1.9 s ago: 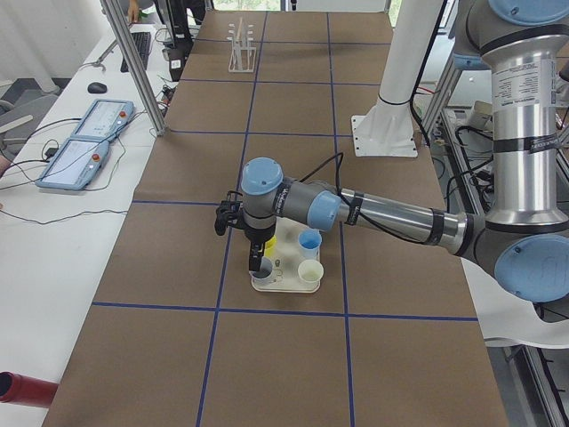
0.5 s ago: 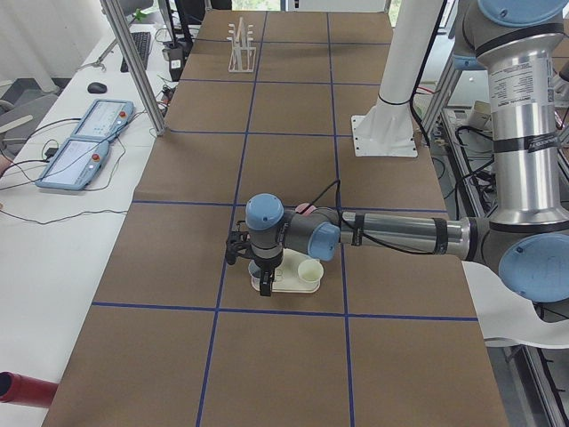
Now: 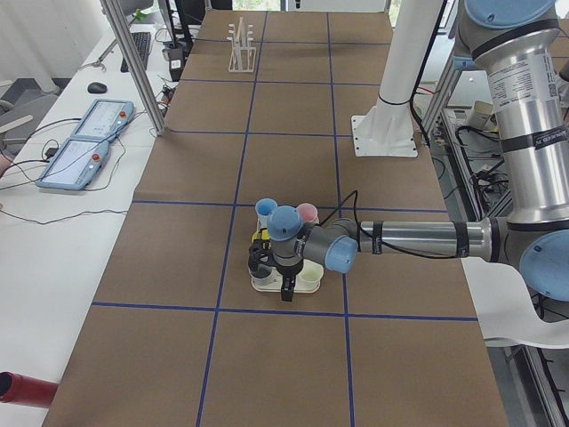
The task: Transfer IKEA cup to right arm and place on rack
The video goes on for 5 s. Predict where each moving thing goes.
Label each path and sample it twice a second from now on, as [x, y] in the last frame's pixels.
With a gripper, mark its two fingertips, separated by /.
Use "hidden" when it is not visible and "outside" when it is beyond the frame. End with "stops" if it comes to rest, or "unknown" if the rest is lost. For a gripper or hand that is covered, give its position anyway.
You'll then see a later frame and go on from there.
cream cup: [310, 274] [310, 274] [310, 274] [307, 272] [295, 262] [283, 234] [272, 171] [263, 113] [272, 84] [281, 54] [284, 40]
robot's left gripper: [289, 296]/[294, 269] [302, 294]/[305, 269] [306, 294]/[309, 272] [309, 283]/[309, 279] [302, 276]/[302, 276] [278, 243]/[278, 242] [262, 174]/[262, 174] [271, 116]/[271, 115] [284, 79]/[284, 78] [292, 59]/[292, 59] [290, 48]/[290, 48]
robot's right gripper: [298, 11]/[299, 5] [299, 11]/[299, 5] [299, 11]/[299, 5] [299, 11]/[299, 5] [298, 11]/[298, 5] [293, 15]/[292, 9] [283, 22]/[282, 19] [272, 28]/[273, 26] [274, 33]/[276, 37] [285, 41]/[287, 48] [293, 35]/[293, 49]

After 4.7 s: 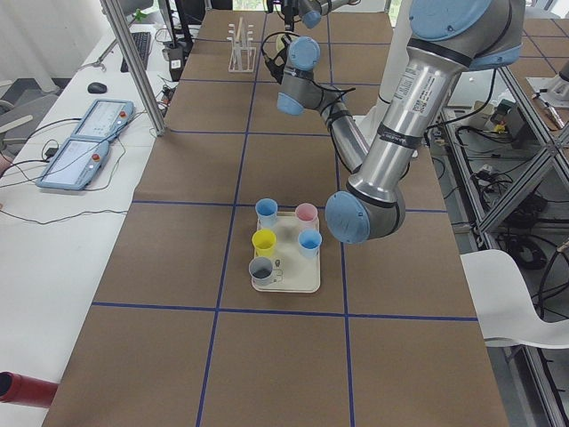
cream cup: [284, 44] [285, 38] [286, 32] [292, 27] [300, 21] [304, 18] [306, 18] [308, 18] [307, 18] [304, 19] [302, 19]
robot's left gripper: [293, 55]/[293, 54] [290, 46]/[289, 46] [292, 43]/[292, 42] [301, 37]/[301, 36] [307, 30]/[307, 29] [312, 28]/[312, 28] [314, 27]/[314, 27] [315, 27]/[315, 27] [315, 26]/[315, 26] [316, 29]/[311, 22] [315, 37]/[299, 16]
robot's right gripper: [288, 39]/[289, 49] [295, 30]/[295, 47] [301, 15]/[301, 39] [301, 8]/[301, 34] [304, 4]/[304, 31] [304, 3]/[305, 31] [305, 3]/[305, 31] [305, 4]/[305, 30] [305, 5]/[305, 30] [305, 7]/[305, 28] [300, 9]/[300, 29]

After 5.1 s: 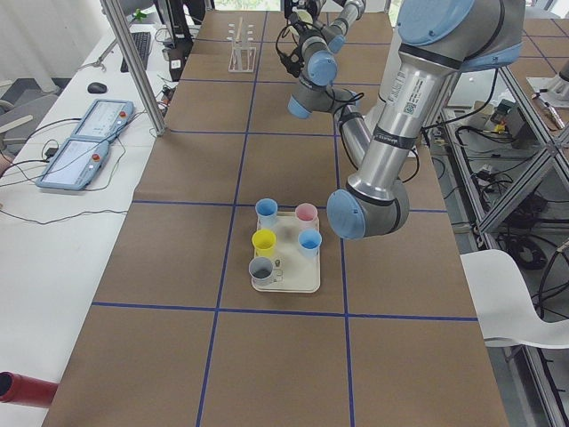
cream cup: [301, 20] [279, 18] [257, 16] [241, 15] hidden hidden hidden [254, 13] [252, 16] [250, 23] [250, 32]
robot's left gripper: [311, 39]/[296, 19] [290, 81]/[280, 57] [264, 120]/[258, 94] [258, 133]/[252, 107] [251, 147]/[247, 121] [244, 169]/[243, 143] [243, 172]/[243, 147] [244, 171]/[243, 146] [244, 171]/[243, 146] [244, 172]/[243, 146] [243, 182]/[244, 156]
robot's right gripper: [298, 12]/[298, 32] [273, 39]/[270, 52] [248, 26]/[247, 33] [243, 6]/[242, 8] outside [255, 4]/outside [258, 10]/[255, 6] [257, 15]/[254, 10] [252, 18]/[250, 13] [251, 23]/[248, 18] [249, 23]/[245, 16]

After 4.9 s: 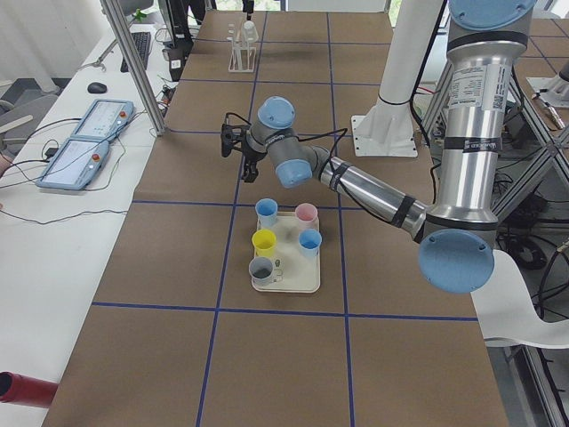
grey cup: [261, 271] [261, 271] [261, 271] [261, 271] [261, 270] [260, 257] [256, 218] [252, 179] hidden hidden [274, 59]
robot's left gripper: [244, 179]/[243, 153] [248, 229]/[253, 204] [260, 278]/[267, 254] [258, 294]/[264, 270] [258, 294]/[262, 277] [261, 275]/[261, 274] [245, 262]/[245, 262] [248, 194]/[248, 193] [260, 129]/[260, 128] [271, 96]/[271, 95] [279, 76]/[278, 76]
robot's right gripper: [249, 23]/[245, 16] [249, 20]/[245, 13] [249, 17]/[247, 12] [252, 18]/[250, 13] [254, 18]/[252, 14] [255, 19]/[253, 15] [253, 26]/[254, 23] [263, 40]/[266, 40] [276, 45]/[278, 54] [294, 34]/[295, 51] [308, 24]/[308, 48]

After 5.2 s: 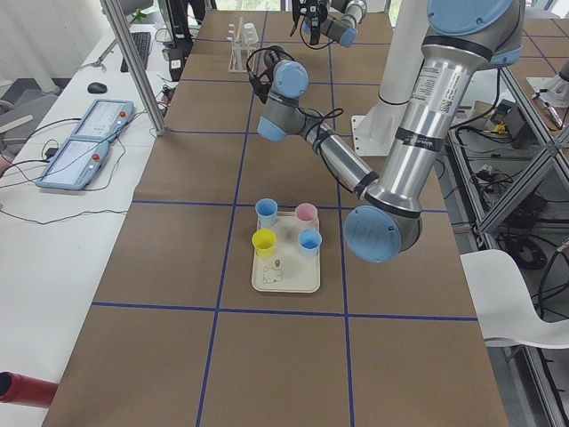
grey cup: [274, 59] [286, 42] [293, 37] [300, 33] [306, 29] [307, 28] [308, 28] [309, 27] [309, 27] [299, 33] [284, 42]
robot's left gripper: [281, 68]/[280, 68] [292, 52]/[292, 51] [304, 45]/[303, 44] [310, 41]/[310, 41] [313, 40]/[313, 39] [314, 39]/[314, 38] [315, 38]/[315, 37] [316, 38]/[316, 38] [318, 41]/[315, 37] [315, 54]/[300, 32] [282, 100]/[273, 74]
robot's right gripper: [311, 20]/[312, 45] [313, 15]/[314, 41] [314, 13]/[315, 40] [314, 13]/[315, 41] [312, 12]/[313, 40] [310, 11]/[311, 39] [308, 11]/[309, 39] [307, 13]/[308, 38] [306, 15]/[307, 36] [302, 16]/[303, 35] [279, 38]/[279, 52]

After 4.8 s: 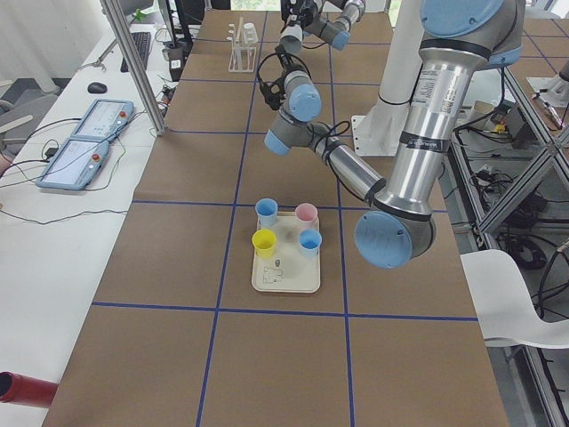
grey cup: [292, 38] [271, 48] [252, 56] [252, 41] [251, 33] [251, 33] [251, 33] [251, 33] [251, 33] [251, 37] [252, 39]
robot's left gripper: [295, 75]/[283, 51] [259, 140]/[255, 112] [238, 195]/[241, 168] [235, 224]/[240, 197] [236, 231]/[241, 204] [237, 231]/[242, 204] [238, 230]/[243, 203] [238, 230]/[243, 203] [242, 237]/[245, 210] [256, 247]/[257, 223] [263, 256]/[265, 234]
robot's right gripper: [291, 28]/[291, 45] [265, 50]/[265, 58] [252, 52]/[252, 53] [249, 34]/[249, 32] [256, 24]/[255, 18] [254, 23]/[253, 18] [252, 27]/[251, 21] [248, 29]/[248, 23] stops

